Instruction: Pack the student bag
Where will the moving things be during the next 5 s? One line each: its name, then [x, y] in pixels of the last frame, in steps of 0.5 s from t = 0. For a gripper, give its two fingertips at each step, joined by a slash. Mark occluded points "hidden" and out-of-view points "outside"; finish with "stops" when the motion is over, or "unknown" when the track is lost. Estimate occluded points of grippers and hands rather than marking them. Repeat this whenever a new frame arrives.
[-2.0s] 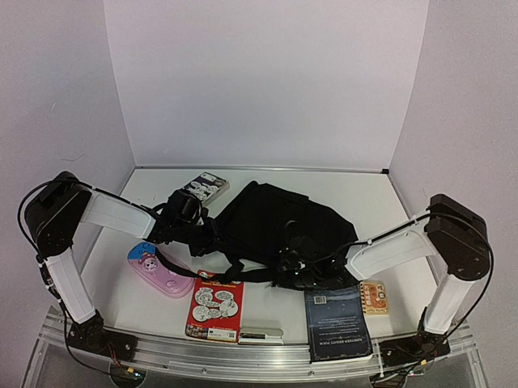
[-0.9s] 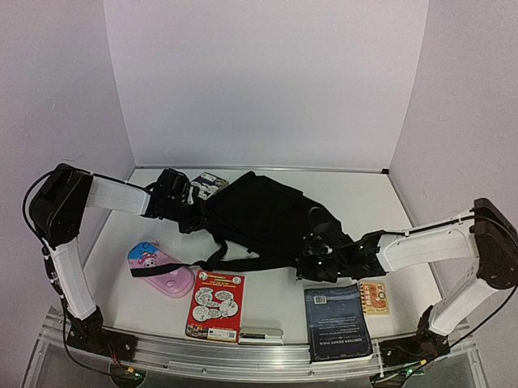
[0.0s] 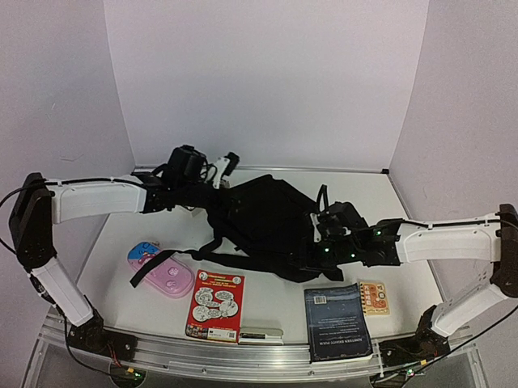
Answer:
black backpack: [271, 229] [271, 229] [271, 229] [270, 229] [264, 230] [261, 231] [261, 232] [261, 232] [257, 237] stops
left gripper: [241, 202]/[239, 213] [274, 247]/[265, 255] [281, 247]/[271, 255] [274, 258]/[271, 260] [250, 262]/[248, 264] [260, 259]/[255, 264] [296, 255]/[285, 266] [305, 249]/[295, 262] [277, 254]/[273, 258] [276, 254]/[274, 257] [302, 245]/[299, 247]
right gripper: [290, 259]/[291, 262] [290, 259]/[291, 262] [295, 259]/[296, 262] [303, 255]/[304, 259] [320, 247]/[321, 250] [322, 245]/[323, 248] [323, 244]/[324, 247] [325, 243]/[326, 247] [327, 241]/[328, 244] [325, 239]/[326, 242] [324, 237]/[325, 240]

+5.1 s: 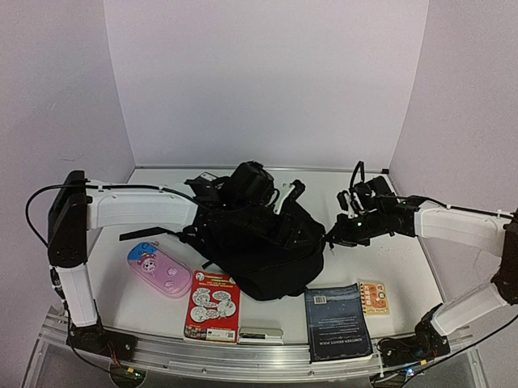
black backpack: [255, 240] [256, 242] [260, 244] [264, 245] [260, 243] [259, 242] [257, 240] [257, 239] [258, 235] [258, 231] [258, 227]
left gripper: [309, 242]/[307, 244] [321, 247]/[311, 257] [309, 257]/[306, 260] [303, 255]/[301, 258] [296, 247]/[294, 249] [289, 227]/[287, 230] [278, 199]/[276, 202] [275, 198]/[273, 201] [265, 195]/[264, 198] [255, 192]/[254, 196] [246, 190]/[244, 193]
right gripper: [324, 236]/[325, 239] [325, 237]/[326, 240] [327, 240]/[328, 243] [318, 229]/[319, 233] [311, 222]/[312, 226] [316, 222]/[322, 226] [325, 239]/[343, 246] [321, 255]/[332, 263] [325, 254]/[338, 261] [328, 252]/[344, 259] [332, 251]/[351, 257]

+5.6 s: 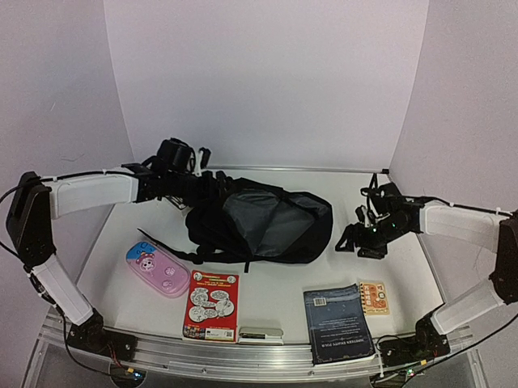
dark blue Nineteen Eighty-Four book: [338, 324] [338, 324] [331, 325] [322, 326] [312, 326] [300, 324] [298, 321] [296, 317] [296, 313] [296, 308] [296, 303]
white stapler: [261, 336] [261, 336] [261, 336] [261, 336] [256, 336] [248, 336] [246, 335] [244, 334] stops
left gripper: [233, 186]/[232, 189] [282, 263]/[262, 267] [298, 291]/[275, 295] [303, 300]/[282, 304] [296, 302]/[277, 307] [283, 302]/[266, 306] [280, 296]/[260, 302] [277, 291]/[255, 298] stops
right gripper: [336, 249]/[359, 255] [337, 281]/[359, 286] [333, 295]/[354, 299] [327, 301]/[347, 304] [321, 302]/[340, 305] [316, 302]/[333, 303] [314, 296]/[332, 302] [311, 291]/[330, 302] [309, 295]/[327, 304] [307, 299]/[325, 306] [304, 303]/[323, 309]

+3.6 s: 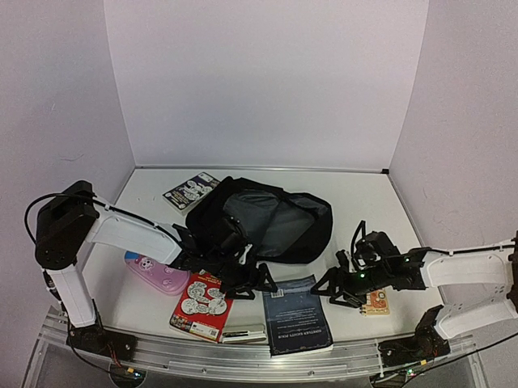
dark blue Nineteen Eighty-Four book: [296, 317] [296, 312] [296, 307] [296, 303] [288, 296] [280, 289] [263, 277] [257, 233] [262, 205] [270, 199] [294, 204]
left gripper: [277, 290]/[254, 297] [277, 290]/[254, 297] [276, 291]/[255, 296] [275, 290]/[255, 295] [267, 275]/[254, 279] [259, 260]/[254, 262] [246, 250]/[243, 253] [236, 213]/[233, 216] [235, 188]/[232, 192] [237, 183]/[234, 188] [237, 194]/[228, 201]
right gripper: [311, 291]/[329, 302] [309, 295]/[327, 304] [306, 299]/[325, 306] [304, 303]/[322, 308] [299, 296]/[313, 299] [293, 289]/[304, 289] [296, 252]/[308, 257] [297, 229]/[310, 240] [296, 219]/[305, 229] [296, 209]/[300, 213] [310, 209]/[314, 213]

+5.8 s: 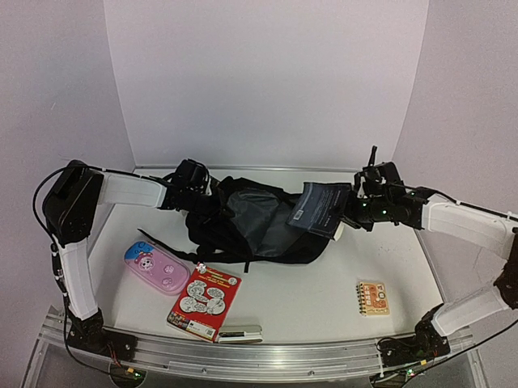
dark blue Nineteen Eighty-Four book: [320, 210] [305, 220] [295, 222] [284, 216] [272, 210] [263, 213] [266, 216] stops
left gripper: [234, 214]/[225, 218] [248, 173]/[246, 176] [252, 167]/[251, 171] [260, 167]/[259, 171] [276, 170]/[275, 173] [277, 177]/[275, 180] [245, 185]/[244, 188] [225, 197]/[223, 201] [211, 225]/[204, 231] [193, 272]/[176, 279] [182, 303]/[160, 312]
right gripper: [333, 210]/[335, 214] [320, 220]/[324, 224] [310, 221]/[314, 225] [299, 216]/[302, 220] [288, 208]/[291, 212] [280, 207]/[284, 214] [290, 191]/[301, 202] [304, 177]/[321, 188] [297, 196]/[313, 207] [270, 236]/[282, 243] [249, 265]/[258, 270]

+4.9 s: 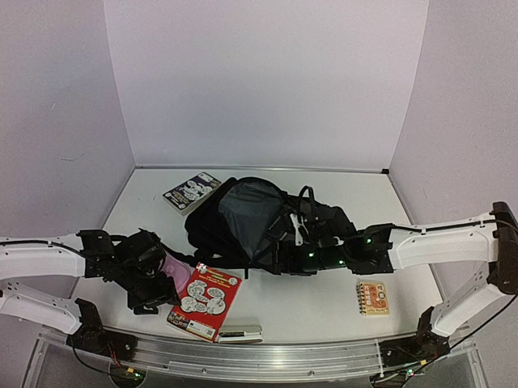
red paperback book: [204, 302] [207, 301] [210, 300] [212, 298] [213, 296] [214, 294] [215, 292] [209, 289] [211, 251] [230, 238] [239, 236]
white stapler: [240, 334] [245, 334] [249, 334] [253, 335] [256, 334] [258, 334] stops
left gripper: [180, 303]/[158, 312] [185, 304]/[165, 313] [189, 305]/[172, 313] [193, 305]/[180, 314] [197, 302]/[184, 310] [200, 299]/[188, 307] [203, 296]/[191, 304] [199, 294]/[188, 301] [198, 260]/[193, 264] [216, 248]/[212, 252] [228, 243]/[225, 247]
right gripper: [252, 262]/[261, 267] [242, 273]/[253, 278] [233, 285]/[245, 289] [223, 296]/[237, 301] [221, 297]/[235, 302] [221, 296]/[234, 301] [221, 296]/[234, 301] [218, 295]/[231, 300] [222, 257]/[229, 262] [231, 240]/[236, 244] [244, 238]/[248, 242]

